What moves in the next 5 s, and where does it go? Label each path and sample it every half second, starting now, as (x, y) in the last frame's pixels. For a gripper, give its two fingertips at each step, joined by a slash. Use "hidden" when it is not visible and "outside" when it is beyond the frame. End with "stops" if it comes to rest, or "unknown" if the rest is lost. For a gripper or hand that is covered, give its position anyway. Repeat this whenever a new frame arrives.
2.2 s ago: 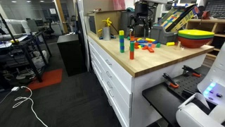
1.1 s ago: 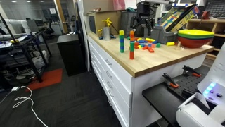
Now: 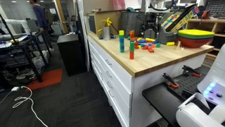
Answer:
gripper: (155, 38)/(144, 38) (157, 41)/(146, 41) (158, 44)/(147, 43) (161, 44)/(150, 43) (162, 44)/(152, 43) (162, 45)/(152, 44) (163, 46)/(154, 46) (160, 47)/(157, 47) (158, 47)/(158, 47) (161, 48)/(154, 48) (167, 46)/(156, 47)

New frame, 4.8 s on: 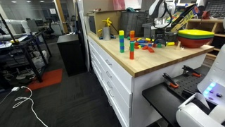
gripper: (165, 46)/(155, 47) (167, 46)/(158, 47) (163, 47)/(161, 47) (158, 46)/(158, 46) (164, 46)/(158, 47) (170, 42)/(160, 45) (169, 40)/(159, 42) (168, 41)/(159, 44) (166, 44)/(159, 46) (163, 46)/(160, 46) (164, 44)/(161, 45)

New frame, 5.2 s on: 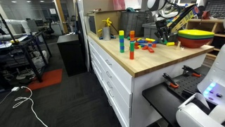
green cylinder block: (165, 42) (168, 35) (164, 35) (164, 35) (167, 37) (170, 40) (173, 42) (173, 44) (173, 45) (171, 47) (171, 49)
gripper: (167, 41)/(164, 42) (172, 34)/(169, 35) (167, 31)/(164, 33) (167, 31)/(166, 33) (170, 34)/(169, 36) (174, 37)/(172, 38) (176, 39)/(174, 40) (178, 40)/(176, 41) (177, 42)/(174, 42) (175, 44)/(172, 44) (175, 46)/(172, 46)

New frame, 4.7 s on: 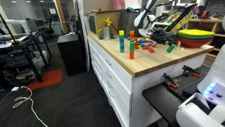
green cylinder block: (171, 48) (171, 49) (171, 50) (171, 51) (169, 52) (168, 53) stops
gripper: (175, 45)/(172, 45) (175, 46)/(172, 46) (175, 47)/(172, 47) (175, 48)/(172, 48) (174, 47)/(171, 47) (175, 47)/(169, 47) (175, 46)/(166, 46) (171, 47)/(161, 47) (171, 44)/(161, 43) (169, 41)/(159, 40) (165, 38)/(155, 36)

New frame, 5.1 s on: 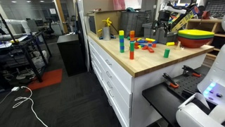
gripper: (165, 37)/(155, 36) (166, 35)/(155, 34) (168, 35)/(157, 35) (169, 38)/(158, 38) (169, 38)/(158, 38) (168, 38)/(157, 39) (171, 44)/(160, 45) (170, 44)/(159, 44) (172, 45)/(160, 45) (178, 48)/(166, 49) (175, 48)/(164, 49)

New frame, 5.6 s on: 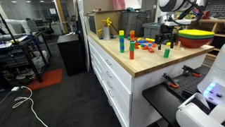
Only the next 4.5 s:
green cylinder block: (167, 53) (167, 53) (167, 53) (168, 51) (167, 46) (164, 38) (157, 33) (153, 32) (150, 32) (147, 32)
gripper: (171, 48)/(160, 49) (171, 52)/(162, 53) (169, 53)/(165, 54) (170, 53)/(166, 53) (169, 46)/(165, 46) (165, 38)/(161, 38) (158, 34)/(154, 34) (154, 32)/(149, 32) (147, 32)/(142, 32) (148, 32)/(143, 32)

